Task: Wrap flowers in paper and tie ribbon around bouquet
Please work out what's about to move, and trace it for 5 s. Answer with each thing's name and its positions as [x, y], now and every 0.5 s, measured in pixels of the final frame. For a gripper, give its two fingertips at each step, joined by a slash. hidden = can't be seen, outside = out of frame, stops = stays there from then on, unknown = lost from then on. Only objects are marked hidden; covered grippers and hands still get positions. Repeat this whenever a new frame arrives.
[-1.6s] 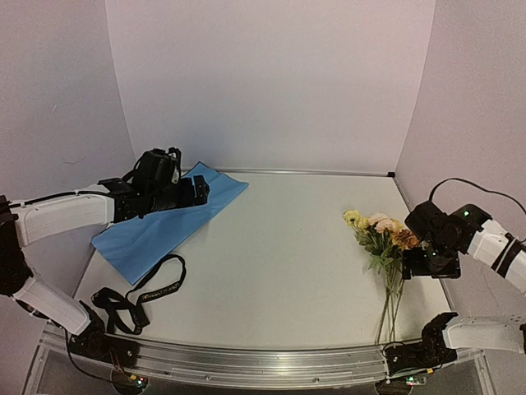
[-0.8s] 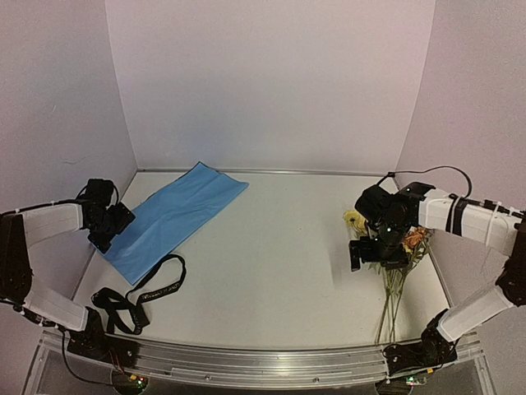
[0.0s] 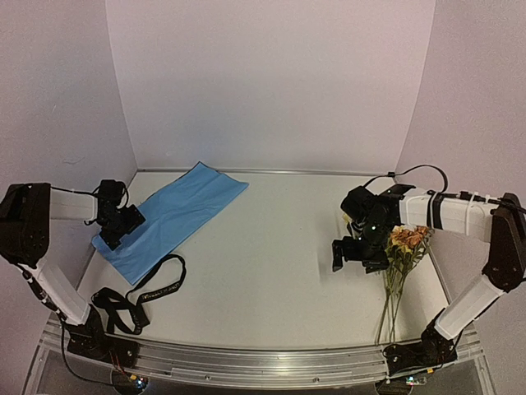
blue wrapping paper: [168, 220] [183, 224] [199, 229] [215, 233] [216, 234] [216, 234] [216, 234] [216, 234] [216, 234] [216, 231] [216, 229]
black printed ribbon: [136, 300] [147, 302] [157, 304] [168, 305] [168, 305] stops
left gripper: [113, 249]/[145, 220] [126, 251]/[160, 224] [138, 252]/[175, 228] [150, 253]/[190, 232] [154, 254]/[186, 238] [157, 254]/[181, 244] [165, 250]/[182, 243] [173, 246]/[183, 241] [184, 241]/[187, 239] [228, 234]/[231, 231] [272, 227]/[275, 224]
right gripper: [334, 271]/[368, 272] [325, 268]/[358, 270] [315, 265]/[347, 268] [305, 262]/[337, 266] [280, 262]/[306, 268] [255, 263]/[273, 270] [250, 263]/[264, 268] [249, 263]/[259, 267] [249, 261]/[257, 264] [278, 242]/[293, 252] [306, 223]/[328, 240]

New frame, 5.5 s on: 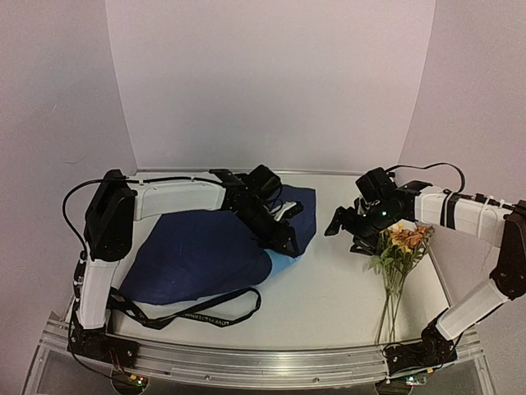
blue wrapping paper: [216, 242] [222, 247] [225, 249] [231, 249] [245, 248] [258, 247] stops
left gripper: [293, 257]/[298, 253] [249, 241]/[266, 236] [183, 251]/[209, 232] [136, 259]/[165, 232] [145, 260]/[164, 242] [154, 260]/[163, 251] [155, 253]/[162, 245] [155, 244]/[162, 237] [154, 240]/[165, 232] [167, 225]/[182, 217] [226, 223]/[235, 219]
right gripper: [325, 235]/[351, 251] [309, 247]/[334, 264] [303, 255]/[316, 264] [301, 262]/[306, 265] [310, 265]/[315, 270] [319, 269]/[324, 274] [321, 278]/[327, 284] [344, 281]/[364, 287] [372, 285]/[404, 292] [379, 288]/[402, 294] [377, 283]/[388, 288]

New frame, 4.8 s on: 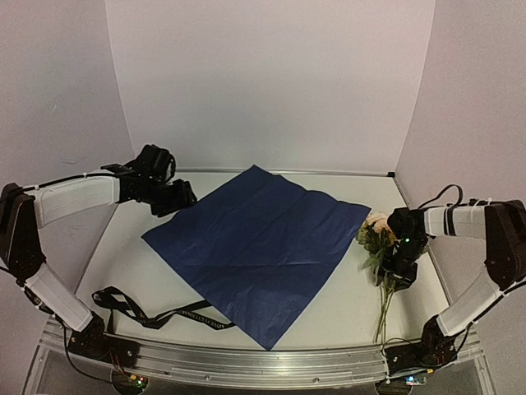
bunch of flowers: [387, 255] [386, 254] [388, 248] [385, 239] [354, 199] [315, 173] [276, 186] [264, 202] [265, 207] stops
left gripper: [186, 207]/[196, 202] [273, 241]/[280, 239] [282, 254]/[288, 252] [284, 262]/[290, 260] [283, 260]/[289, 258] [249, 244]/[255, 242] [221, 248]/[228, 246] [218, 254]/[225, 252] [219, 254]/[226, 252] [223, 247]/[229, 244] [223, 243]/[230, 240]
right gripper: [377, 283]/[390, 289] [376, 282]/[386, 287] [381, 274]/[390, 278] [381, 262]/[389, 266] [351, 224]/[359, 227] [313, 200]/[322, 203] [278, 211]/[288, 213] [268, 219]/[281, 222] [277, 224]/[299, 227] [314, 292]/[329, 294] [316, 327]/[325, 330]

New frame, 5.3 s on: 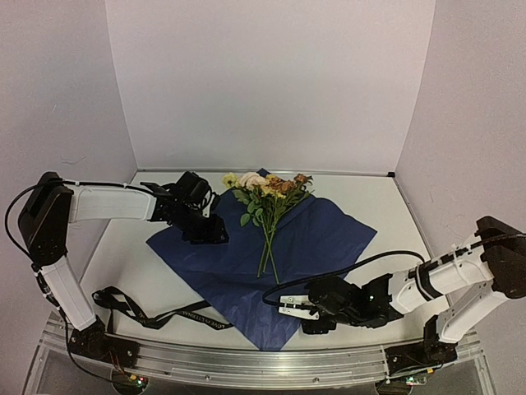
blue wrapping paper: [263, 255] [258, 249] [258, 245] [257, 240] stops
left gripper: [222, 243]/[228, 240] [220, 241]/[227, 239] [220, 243]/[228, 240] [220, 245]/[230, 242] [219, 252]/[227, 250] [216, 261]/[223, 259] [214, 253]/[221, 250] [210, 226]/[220, 221] [221, 247]/[229, 243] [218, 260]/[225, 256] [215, 268]/[221, 265]
right gripper: [302, 330]/[311, 332] [295, 313]/[303, 316] [290, 304]/[297, 307] [283, 293]/[290, 297] [278, 285]/[285, 289] [274, 278]/[281, 282] [271, 263]/[277, 267] [266, 237]/[271, 241] [267, 232]/[272, 236] [276, 237]/[290, 234] [285, 243]/[306, 236]

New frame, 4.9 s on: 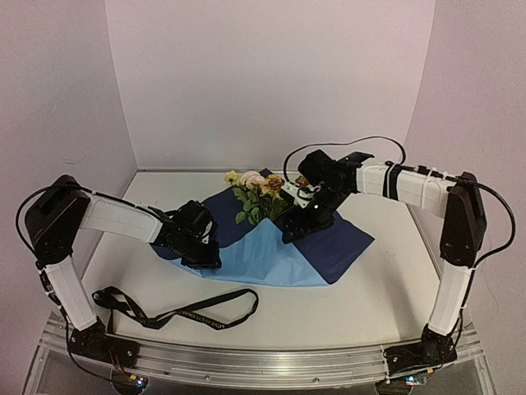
left gripper: [215, 268]/[221, 265] [215, 268]/[221, 265] [215, 267]/[221, 263] [219, 262]/[226, 258] [217, 261]/[224, 257] [203, 271]/[209, 267] [213, 255]/[220, 250] [254, 252]/[261, 248] stops
right gripper: [284, 242]/[306, 233] [288, 247]/[307, 247] [290, 257]/[305, 254] [289, 250]/[297, 249] [288, 244]/[294, 241] [289, 242]/[295, 239] [288, 240]/[293, 238] [287, 239]/[293, 236] [291, 239]/[309, 239] [288, 249]/[295, 251] [290, 254]/[295, 257]

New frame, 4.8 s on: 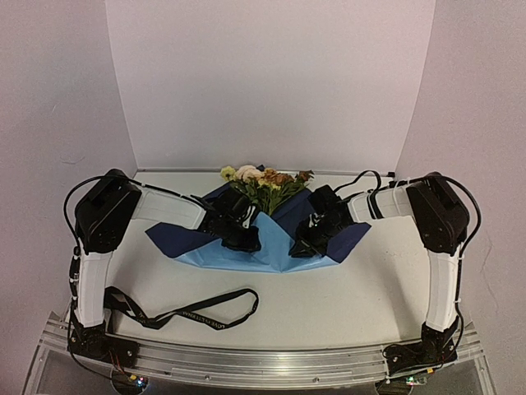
left gripper: [253, 252]/[261, 249] [247, 254]/[254, 250] [221, 263]/[228, 259] [187, 270]/[196, 264] [189, 251]/[198, 245] [225, 252]/[233, 248] [242, 265]/[249, 260] stops
right gripper: [289, 253]/[294, 256] [291, 256]/[296, 259] [291, 256]/[296, 259] [291, 256]/[296, 260] [291, 252]/[296, 255] [289, 253]/[294, 255] [297, 258]/[302, 261] [313, 262]/[318, 267] [328, 267]/[332, 273] [315, 261]/[319, 265] [312, 264]/[317, 267]

